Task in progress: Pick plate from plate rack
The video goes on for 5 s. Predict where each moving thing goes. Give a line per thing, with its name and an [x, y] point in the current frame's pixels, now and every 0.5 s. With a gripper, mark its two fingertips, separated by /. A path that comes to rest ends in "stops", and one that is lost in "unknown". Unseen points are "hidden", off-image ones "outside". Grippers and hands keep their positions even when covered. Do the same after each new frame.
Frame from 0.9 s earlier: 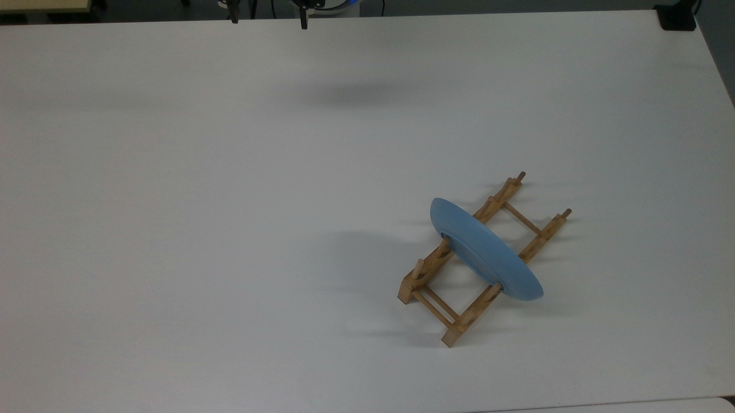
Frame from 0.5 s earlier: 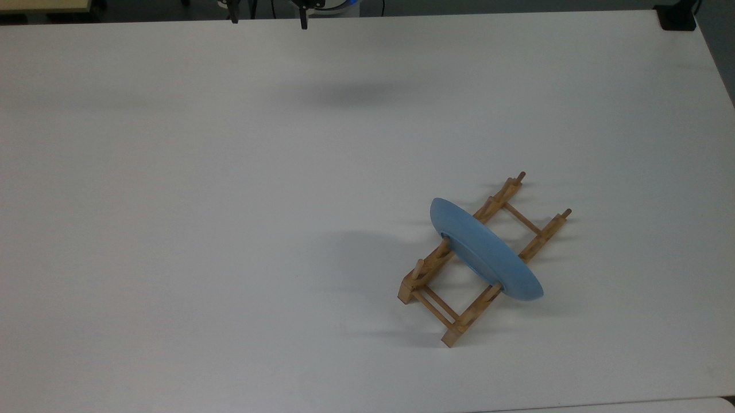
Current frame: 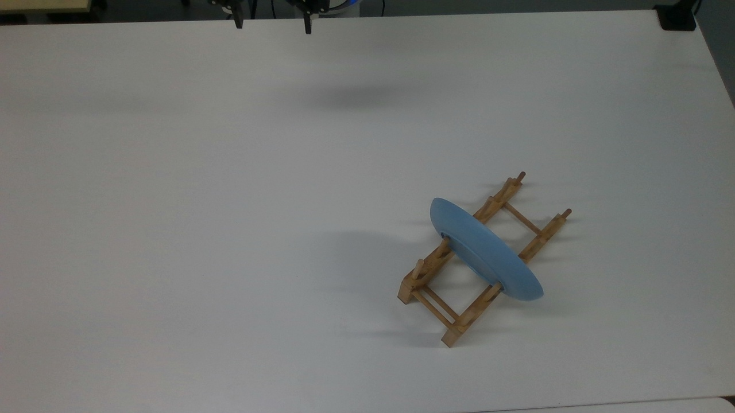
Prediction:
blue plate: [486, 249] [486, 249] [486, 249] [486, 249] [486, 249] [486, 249] [490, 250] [493, 225] [482, 209] [420, 171] [358, 114]
gripper: [244, 23]/[307, 28] [291, 46]/[355, 50] [386, 126]/[450, 142] [411, 173]/[470, 190] [423, 201]/[461, 212] [430, 208]/[449, 213] [437, 210]/[441, 211] [438, 193]/[442, 194] [421, 159]/[425, 160] [354, 148]/[358, 148] [290, 113]/[294, 112]

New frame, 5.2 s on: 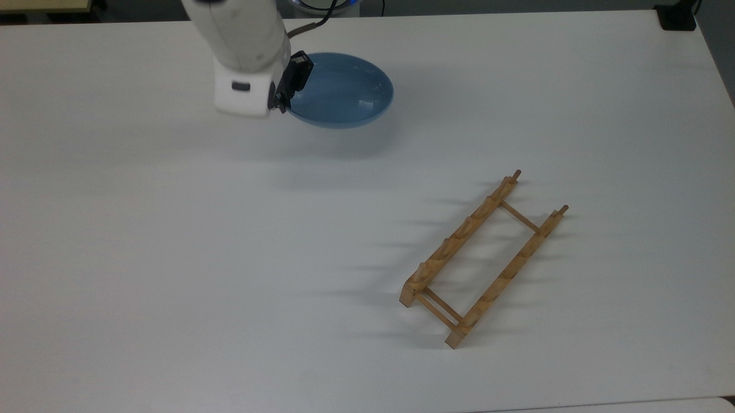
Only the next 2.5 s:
blue plate: [340, 91] [339, 99] [339, 106] stops
gripper: [283, 107]/[286, 105] [296, 124]/[298, 122] [296, 132]/[302, 126] [265, 141]/[304, 114] [239, 84]/[298, 74] [227, 29]/[292, 37]

